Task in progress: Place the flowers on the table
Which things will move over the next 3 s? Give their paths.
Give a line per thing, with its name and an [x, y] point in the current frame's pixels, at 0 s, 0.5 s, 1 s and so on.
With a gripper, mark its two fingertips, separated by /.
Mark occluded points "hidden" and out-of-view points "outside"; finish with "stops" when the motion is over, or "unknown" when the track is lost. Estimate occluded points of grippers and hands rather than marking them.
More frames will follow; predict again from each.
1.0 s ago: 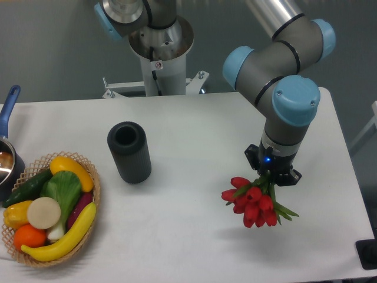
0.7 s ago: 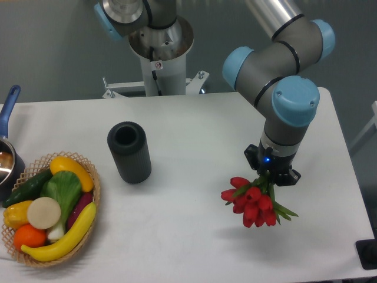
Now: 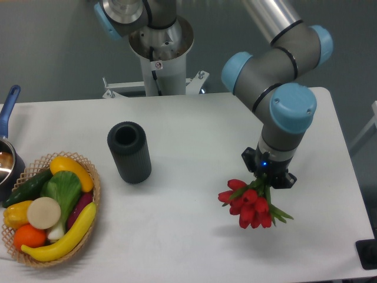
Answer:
red tulip bouquet: [255, 197] [242, 200] [232, 206] [229, 212] [224, 214] stops
gripper: [266, 185]/[260, 181] [253, 191]/[246, 185] [242, 197]/[234, 191] [244, 205]/[231, 197] [252, 208]/[225, 190] [259, 203]/[230, 187] [270, 189]/[239, 174]

